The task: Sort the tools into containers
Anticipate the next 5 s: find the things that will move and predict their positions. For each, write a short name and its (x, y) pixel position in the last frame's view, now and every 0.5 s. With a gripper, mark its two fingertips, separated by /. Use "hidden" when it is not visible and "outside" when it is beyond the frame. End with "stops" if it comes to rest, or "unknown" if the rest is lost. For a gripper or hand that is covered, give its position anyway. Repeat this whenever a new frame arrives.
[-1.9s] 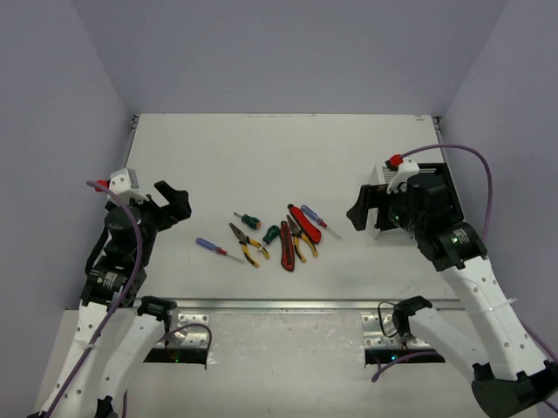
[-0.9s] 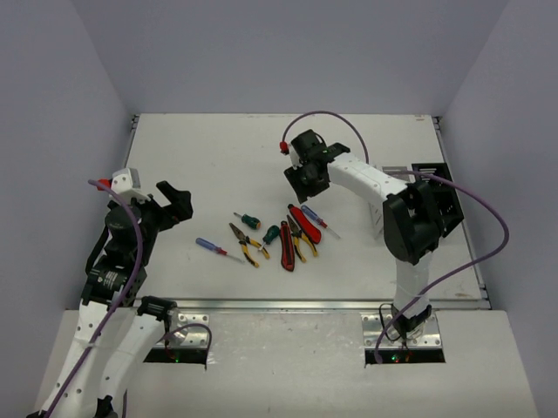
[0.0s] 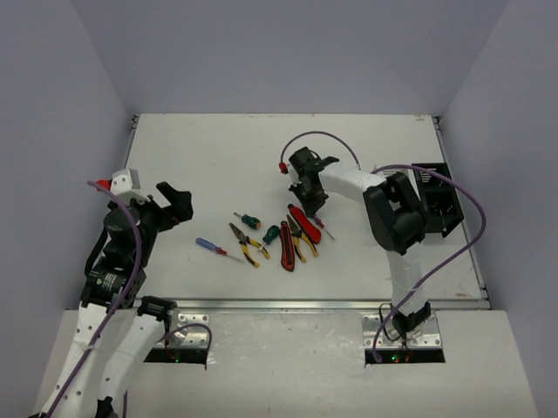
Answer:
blue-handled screwdriver: (318, 221) (323, 192) (384, 169) hidden hidden (398, 177) stops
blue-handled screwdriver: (217, 250) (217, 250) (217, 250) (217, 250) (217, 250) (217, 250) (217, 250) (217, 250) (217, 250) (228, 240) (256, 234)
robot's left gripper: (156, 202)/(188, 194) (157, 202)/(188, 194) (156, 202)/(188, 194) (161, 202)/(193, 195) (163, 202)/(194, 195) (164, 201)/(195, 196) (161, 204)/(193, 195) (185, 238)/(208, 219) (203, 252)/(210, 246) (207, 242)/(209, 240) (257, 215)/(259, 216)
robot's right gripper: (310, 213)/(312, 212) (318, 180)/(320, 179) (401, 142)/(403, 143) (428, 149)/(430, 150) (416, 152)/(418, 153) (398, 152)/(419, 163) (349, 142)/(377, 144) (327, 196)/(355, 190) (327, 202)/(355, 195) (308, 214)/(331, 205) (294, 219)/(308, 212)

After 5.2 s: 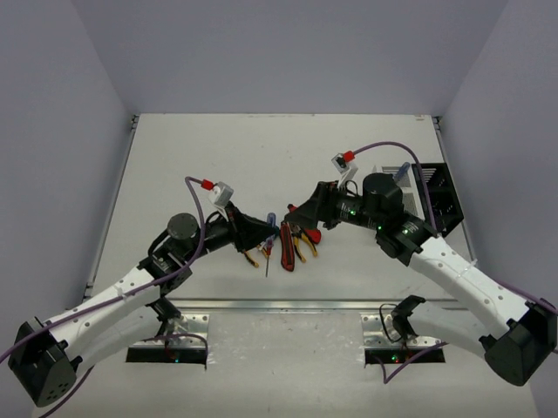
blue-handled screwdriver: (269, 241) (275, 244) (283, 238) (322, 203) (404, 164) (409, 169) hidden hidden (404, 178) stops
robot's left gripper: (272, 226)/(274, 228) (278, 229)/(280, 232) (280, 229)/(281, 231) (240, 204)/(267, 209) (202, 216)/(235, 217) (200, 216)/(233, 218) (203, 216)/(235, 216) (212, 228)/(243, 220) (190, 214)/(223, 215) stops
robot's right gripper: (286, 217)/(299, 213) (272, 223)/(280, 220) (272, 221)/(275, 221) (323, 183)/(327, 183) (425, 137)/(429, 139) (419, 153)/(423, 155) (397, 157)/(422, 172) (305, 194)/(332, 189) (278, 238)/(306, 232) (262, 226)/(280, 227) (264, 231)/(276, 232)

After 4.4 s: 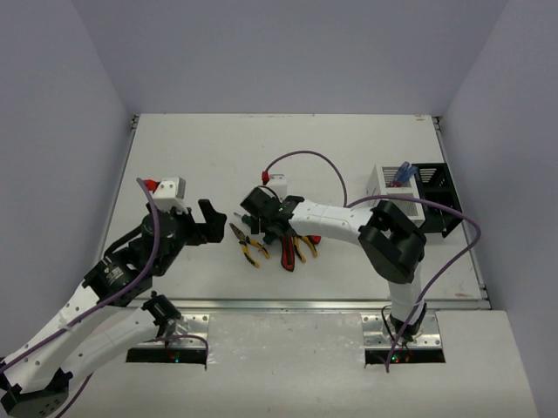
robot's left gripper: (192, 214)/(225, 216) (190, 213)/(222, 215) (188, 213)/(221, 214) (185, 212)/(218, 214) (182, 212)/(214, 214) (189, 213)/(221, 217) (189, 213)/(221, 217) (190, 213)/(221, 217) (190, 212)/(222, 216) (197, 215)/(230, 210) (236, 202)/(260, 191)
robot's right gripper: (260, 225)/(284, 225) (265, 229)/(277, 230) (269, 234)/(274, 234) (282, 192)/(290, 192) (428, 136)/(437, 139) (437, 146)/(445, 149) (447, 163)/(455, 167) (439, 167)/(449, 172) (433, 167)/(453, 179) (420, 158)/(442, 173) (341, 213)/(364, 213)

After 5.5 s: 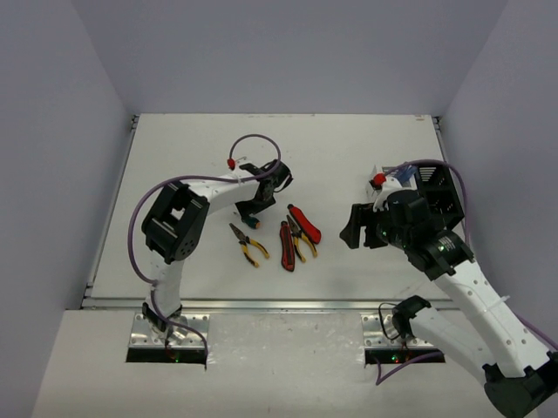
stubby green screwdriver with orange cap: (248, 220) (245, 220) (247, 220) hidden (248, 221) (248, 221) (252, 220) hidden hidden (302, 234) (306, 239)
robot's left gripper: (245, 214)/(259, 208) (241, 216)/(259, 207) (233, 223)/(251, 211) (241, 229)/(255, 219) (242, 226)/(258, 216) (242, 222)/(259, 214) (248, 221)/(265, 214) (250, 223)/(262, 217) (257, 222)/(265, 219) (289, 224)/(296, 227) (309, 239)/(314, 246)
robot's right gripper: (342, 233)/(364, 230) (336, 236)/(357, 232) (334, 238)/(354, 235) (330, 244)/(350, 241) (330, 244)/(349, 241) (328, 246)/(347, 243) (327, 246)/(346, 243) (327, 247)/(346, 244) (321, 246)/(340, 243) (305, 229)/(320, 230) (299, 228)/(308, 230)

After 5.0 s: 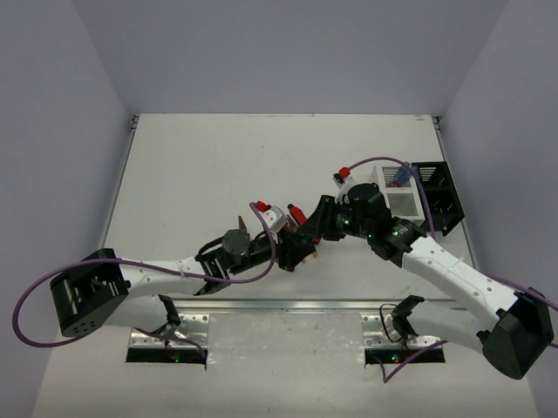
stubby green screwdriver with orange cap: (306, 239) (308, 239) (349, 199) hidden hidden hidden hidden hidden hidden hidden hidden
robot's left gripper: (309, 239)/(314, 246) (309, 233)/(316, 242) (275, 225)/(302, 236) (210, 231)/(244, 226) (208, 233)/(242, 232) (210, 234)/(243, 234) (210, 236)/(243, 233) (216, 239)/(246, 233) (230, 246)/(247, 244) (242, 247)/(242, 247) (239, 249)/(240, 249)
robot's right gripper: (298, 230)/(305, 230) (303, 226)/(307, 227) (354, 178)/(360, 179) (446, 158)/(451, 161) (443, 160)/(448, 163) (438, 162)/(451, 170) (424, 148)/(449, 163) (358, 173)/(386, 177) (346, 205)/(370, 204) (337, 209)/(358, 207) (321, 219)/(334, 218)

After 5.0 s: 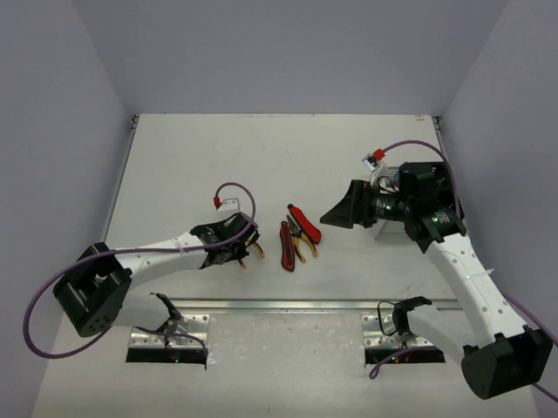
yellow-and-black pliers: (246, 244) (271, 241) (289, 249) (291, 253) (364, 218) (419, 190) (412, 195) (408, 203) (405, 212) hidden hidden
robot's left gripper: (238, 250)/(239, 250) (264, 247)/(265, 248) (283, 251)/(284, 252) (287, 254)/(288, 255) (254, 219)/(286, 222) (205, 227)/(241, 228) (194, 231)/(230, 230) (196, 233)/(232, 232) (226, 235)/(260, 235) (278, 233)/(306, 232) (307, 253)/(317, 252)
robot's right gripper: (322, 219)/(335, 218) (311, 226)/(322, 226) (283, 240)/(294, 241) (287, 233)/(287, 233) (349, 186)/(350, 186) (439, 170)/(440, 170) (426, 171)/(427, 172) (418, 175)/(424, 179) (389, 165)/(411, 176) (359, 202)/(382, 205) (360, 208)/(383, 210)

